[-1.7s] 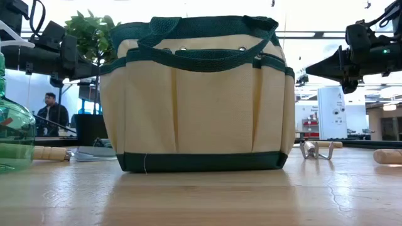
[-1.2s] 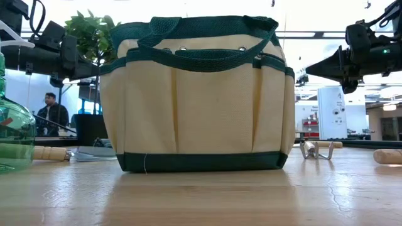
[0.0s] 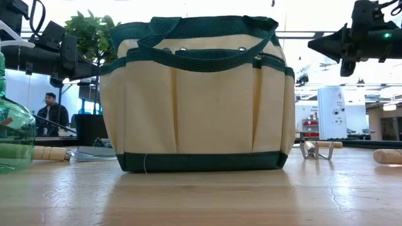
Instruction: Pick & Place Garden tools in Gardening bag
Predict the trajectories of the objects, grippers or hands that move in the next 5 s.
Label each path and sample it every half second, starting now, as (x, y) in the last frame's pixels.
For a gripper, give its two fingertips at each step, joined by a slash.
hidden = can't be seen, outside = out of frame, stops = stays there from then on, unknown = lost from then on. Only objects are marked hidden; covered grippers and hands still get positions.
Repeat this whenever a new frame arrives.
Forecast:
dark gardening glove: (109, 144) (109, 144) (109, 144) (109, 144) (109, 144) (109, 144) (109, 144) (109, 144) (112, 128) hidden hidden
robot's left gripper: (105, 78)/(105, 77) (107, 61)/(108, 59) (116, 39)/(118, 34) (110, 85)/(118, 78) (108, 103)/(118, 97) (102, 122)/(113, 121) (104, 136)/(115, 137) (104, 146)/(109, 146) (121, 129)/(124, 129) (142, 78)/(143, 77) (167, 24)/(167, 20)

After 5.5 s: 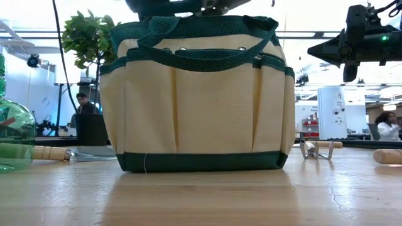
robot's left gripper: (177, 27)/(176, 21) (176, 47)/(176, 41) (166, 59)/(166, 53) (180, 58)/(181, 52) (178, 93)/(179, 88) (174, 110)/(175, 106) (175, 103)/(180, 83) (183, 42)/(183, 11) (168, 13)/(172, 4) (114, 31)/(118, 19) outside

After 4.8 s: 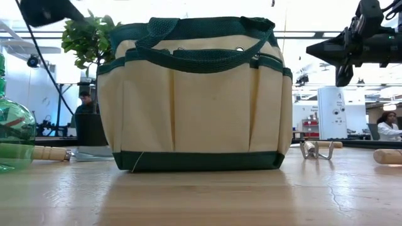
beige and green gardening bag: (195, 96) (195, 96) (195, 96) (195, 96) (195, 96) (195, 96) (195, 96) (194, 95) (193, 94) (190, 93) (184, 92)
green spray bottle: (3, 107) (3, 107) (3, 107) (3, 107) (6, 106) (26, 41) (163, 1) (162, 5) (157, 25) (148, 51) (138, 67)
robot's left gripper: (85, 15)/outside outside outside outside outside outside outside outside outside outside (114, 9)/(110, 3)

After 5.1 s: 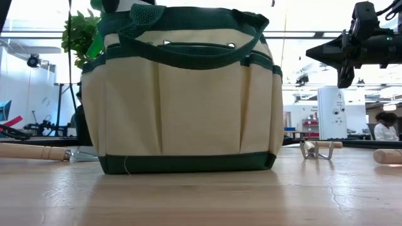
robot's left gripper: (115, 13)/(111, 5) (118, 18)/outside outside outside (129, 6)/(134, 7) (127, 6)/(131, 8) (121, 19)/(124, 22) (117, 18)/(122, 20) (117, 13)/(124, 14) (117, 12)/(124, 13) (116, 10)/(123, 10)
robot's right gripper: (306, 54)/(306, 54) (306, 54)/(306, 54) (304, 59)/(304, 59) (283, 76)/(285, 78) (246, 99)/(257, 107) (216, 121)/(234, 129) (214, 149)/(230, 154) (219, 109)/(220, 110) outside outside (193, 6)/(194, 8)

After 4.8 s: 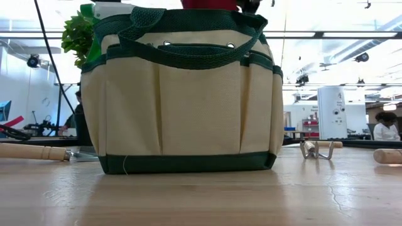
green spray bottle: (133, 74) (133, 74) (134, 74) (133, 75) (127, 74) stops
red gardening item: (210, 6) (191, 20) hidden hidden hidden hidden hidden hidden hidden hidden hidden
robot's left gripper: (116, 10)/(123, 10) (116, 10)/(123, 10) (116, 11)/(123, 10) (116, 11)/(123, 11) (116, 11)/(123, 11) (114, 13)/(120, 13) (114, 14)/(120, 13) (112, 25)/(117, 26) (112, 29)/(117, 30) stops
robot's right gripper: outside (193, 18)/(194, 20) (203, 44)/(204, 45) (204, 49)/(208, 56) (198, 21)/(205, 38) (229, 21)/(231, 25) (277, 18)/(277, 20) (300, 84)/(301, 85) (300, 104)/(300, 104) (303, 125)/(304, 124) (310, 136)/(310, 134)

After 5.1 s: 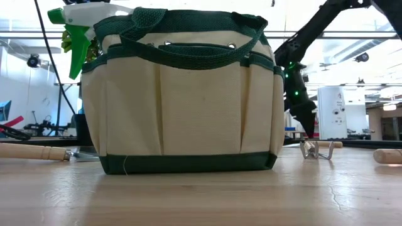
wooden-handled trowel: (308, 144) (308, 144) (310, 142) (292, 99) (283, 39) (286, 11) (276, 17) (264, 31) hidden hidden hidden
robot's right gripper: (311, 138)/(310, 137) (310, 148)/(310, 147) (311, 146)/(310, 146) (288, 103)/(288, 104) (279, 26)/(278, 29) (284, 5)/(282, 9) (273, 10)/(270, 15) (258, 37)/(256, 41) (258, 79)/(256, 82) (263, 80)/(254, 91) (265, 81)/(253, 98)

